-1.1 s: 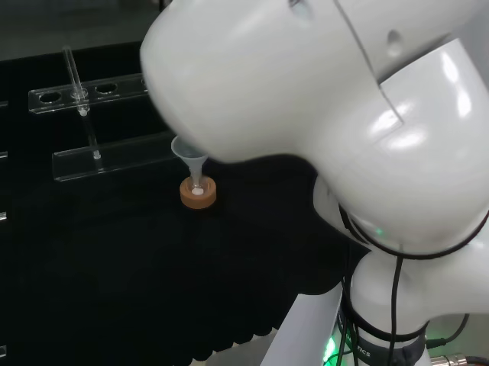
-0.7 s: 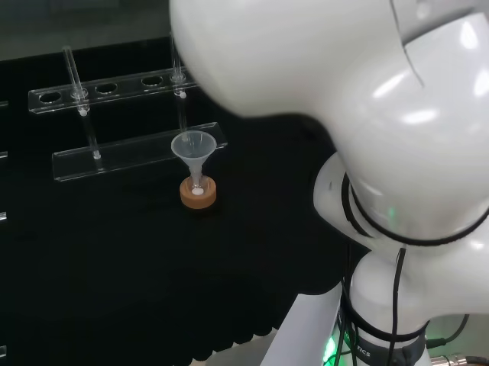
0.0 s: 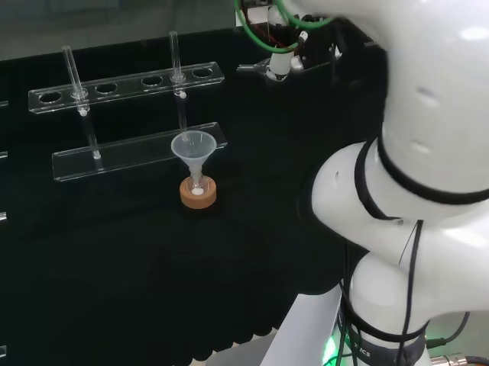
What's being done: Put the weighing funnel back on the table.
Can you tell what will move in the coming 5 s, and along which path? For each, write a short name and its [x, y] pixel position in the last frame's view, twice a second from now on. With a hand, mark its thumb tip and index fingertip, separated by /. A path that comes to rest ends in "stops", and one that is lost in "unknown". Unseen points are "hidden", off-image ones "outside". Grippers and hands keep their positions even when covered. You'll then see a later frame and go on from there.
small glass weighing funnel: [262, 69] [255, 72] [233, 58] [260, 83] [277, 85] [272, 92] [265, 107] [261, 117] [258, 122] stops
five-fingered robot hand: [274, 77]/[275, 63] [268, 80]/[269, 66] [247, 66]/[248, 53] [270, 90]/[272, 76] [284, 92]/[286, 79] [279, 98]/[281, 85] [272, 113]/[274, 101] [267, 123]/[269, 111] [265, 128]/[267, 116] stops

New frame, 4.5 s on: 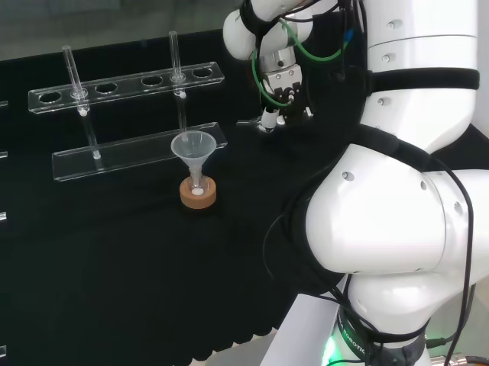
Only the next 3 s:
five-fingered robot hand: [264, 130]/[267, 117] [264, 130]/[266, 117] [264, 129]/[266, 117] [262, 124]/[267, 114] [260, 119]/[268, 111] [260, 109]/[271, 102] [262, 98]/[275, 91]

